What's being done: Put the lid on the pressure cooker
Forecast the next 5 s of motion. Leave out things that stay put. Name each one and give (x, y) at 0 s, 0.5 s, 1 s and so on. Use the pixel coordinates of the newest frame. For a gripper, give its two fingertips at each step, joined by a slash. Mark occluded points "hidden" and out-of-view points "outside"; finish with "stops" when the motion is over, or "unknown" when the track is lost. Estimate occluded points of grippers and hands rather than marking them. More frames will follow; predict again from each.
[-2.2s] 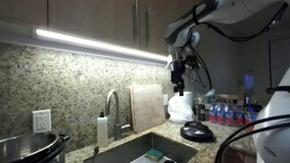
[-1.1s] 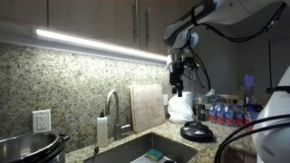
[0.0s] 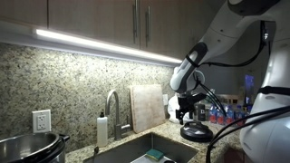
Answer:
black pressure cooker lid: (197, 132) (197, 132) (197, 132) (197, 132) (197, 132) (197, 132) (198, 132) (200, 132) (201, 129) (200, 124) (193, 121)
gripper: (191, 119)/(182, 124) (197, 114)/(189, 123) (196, 110)/(189, 119) (200, 109)/(195, 120) (202, 115)/(198, 127) (202, 114)/(198, 124) (203, 117)/(200, 124) (203, 121)/(202, 123) (205, 119)/(204, 121) (204, 114)/(204, 115) (197, 109)/(197, 110)

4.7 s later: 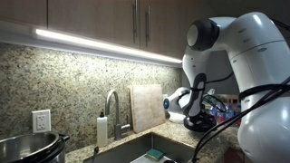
black pressure cooker lid: (200, 122) (190, 120) (180, 118) (170, 116) (161, 112) (156, 110) (157, 112) (153, 118) (142, 123) (130, 121) (118, 119)
gripper: (203, 112)/(202, 113) (194, 107)/(193, 108) (182, 104)/(182, 106) (170, 104)/(170, 105) (158, 100)/(157, 102) (159, 97)/(159, 98) (160, 99)/(160, 100) (157, 104)/(157, 106) (142, 109)/(142, 111) (131, 111)/(131, 112) (116, 107)/(116, 109)

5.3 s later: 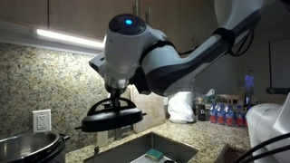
black pressure cooker lid: (112, 118) (91, 116) (71, 114) (45, 124) (27, 136) (19, 138) (19, 138) (21, 139) stops
gripper: (113, 100)/(113, 102) (99, 93)/(99, 94) (76, 91)/(76, 93) (51, 98)/(51, 100) (22, 115)/(23, 117) (6, 121)/(6, 123) (10, 120)/(10, 122) (13, 119)/(13, 122) (20, 119)/(20, 121) (21, 119)/(21, 121) (22, 112)/(22, 123)

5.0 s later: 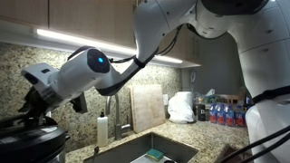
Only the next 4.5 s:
gripper: (22, 112)/(22, 123) (28, 103)/(26, 125) (35, 101)/(31, 124) (45, 101)/(36, 123) (45, 102)/(37, 124) (44, 97)/(35, 119) (45, 81)/(35, 103) (68, 87)/(59, 108) (107, 94)/(101, 112) (137, 83)/(135, 97)

